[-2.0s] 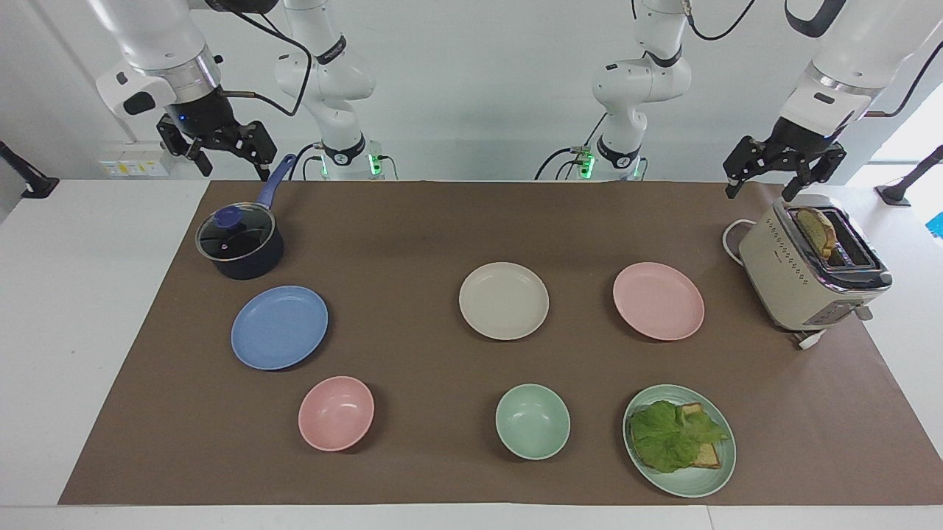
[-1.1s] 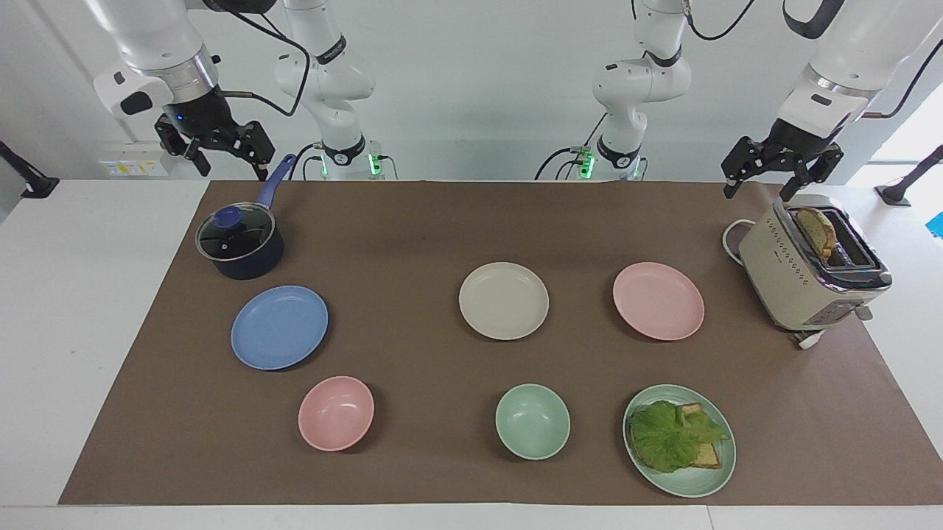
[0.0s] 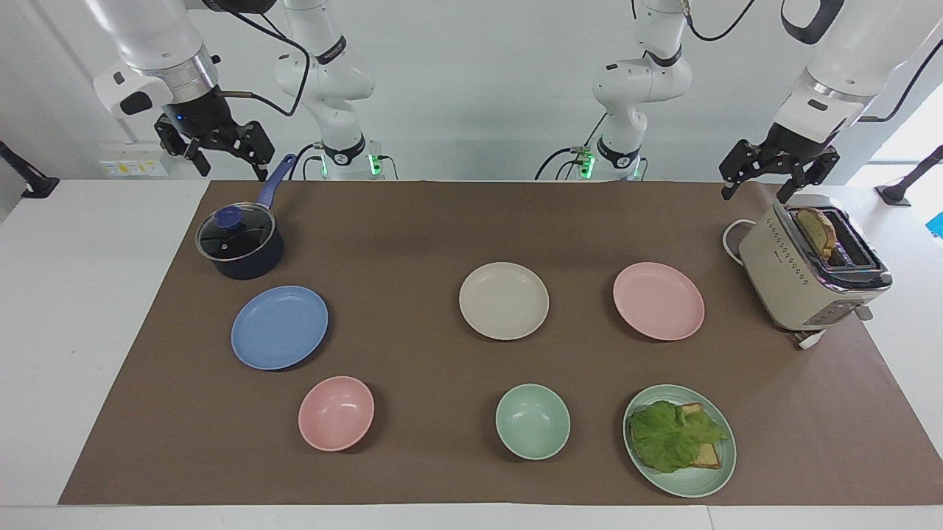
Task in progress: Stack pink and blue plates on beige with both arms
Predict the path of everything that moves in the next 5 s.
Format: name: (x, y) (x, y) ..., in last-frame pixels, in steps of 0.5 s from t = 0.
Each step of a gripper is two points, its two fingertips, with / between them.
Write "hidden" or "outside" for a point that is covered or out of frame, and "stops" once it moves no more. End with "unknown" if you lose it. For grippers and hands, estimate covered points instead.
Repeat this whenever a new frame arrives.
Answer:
pink plate: (659, 300) (659, 300) (659, 300) (659, 300) (658, 301) (653, 302) (650, 305) (612, 297) (583, 292) (539, 292) (513, 292)
robot's left gripper: (729, 196)/(781, 198) (716, 236)/(764, 237) (714, 269)/(756, 268) (684, 300)/(722, 298) (678, 302)/(711, 301) (695, 304)/(697, 304) (704, 298)/(706, 298) (682, 281)/(684, 280) (581, 280)/(583, 280) (555, 284)/(557, 284) (550, 285)/(552, 285)

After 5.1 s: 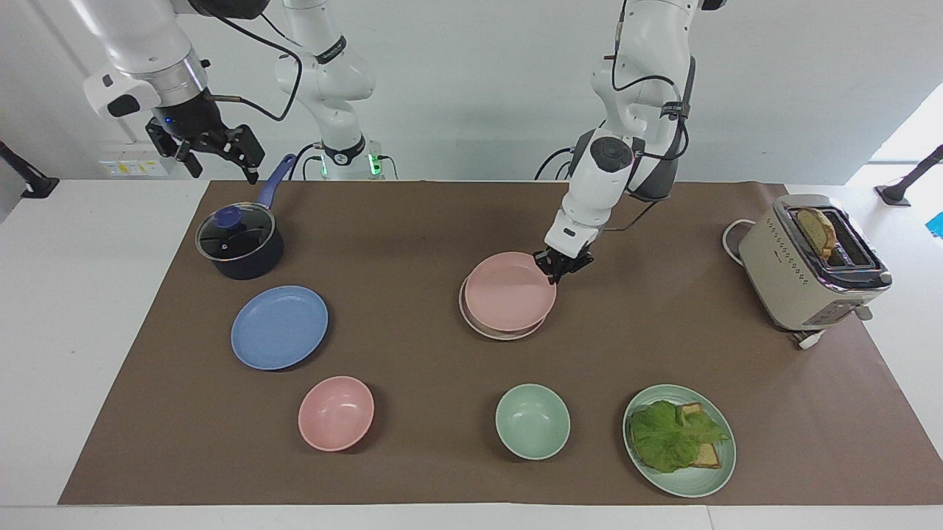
robot's left gripper: (550, 286)/(552, 285) (550, 286)/(552, 286) (550, 288)/(552, 287) (547, 289)/(556, 288) (543, 291)/(580, 287) (614, 281)/(654, 277) (683, 237)/(730, 237) (716, 201)/(766, 200) (716, 187)/(766, 187) (720, 176)/(771, 176) (718, 176)/(769, 177)
robot's right gripper: (198, 172)/(251, 179) (197, 174)/(249, 180) (192, 175)/(246, 179) (191, 176)/(245, 181) (192, 177)/(246, 182) (186, 186)/(240, 191) (187, 240)/(237, 244) (206, 303)/(251, 304) (210, 326)/(248, 325) (231, 329)/(243, 328) (235, 324)/(237, 324)

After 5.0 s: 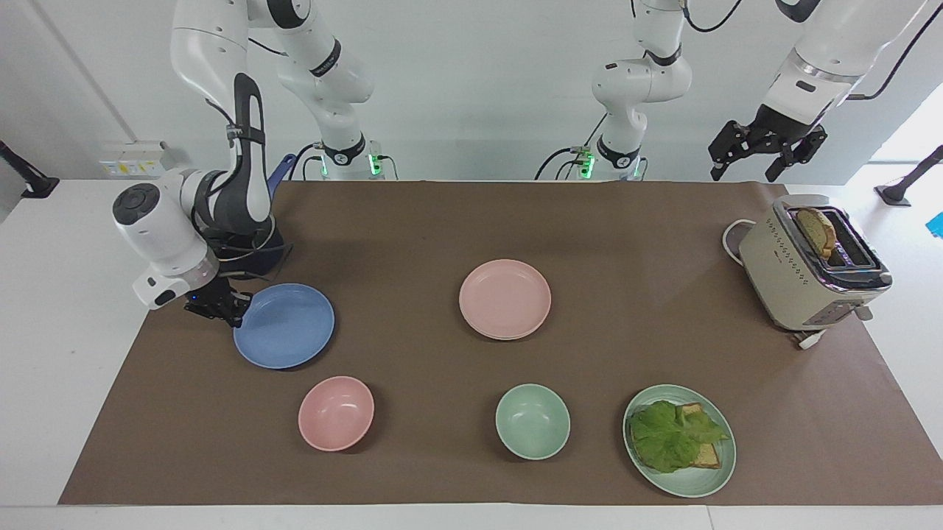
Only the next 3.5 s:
blue plate: (284, 325) (326, 286) (404, 285) (473, 293) (504, 297) stops
robot's right gripper: (235, 324)/(237, 324) (271, 289)/(273, 288) (385, 289)/(387, 289) (450, 298)/(452, 298) (457, 296)/(462, 296) (427, 289)/(463, 287) (306, 259)/(348, 267) (239, 194)/(286, 206)

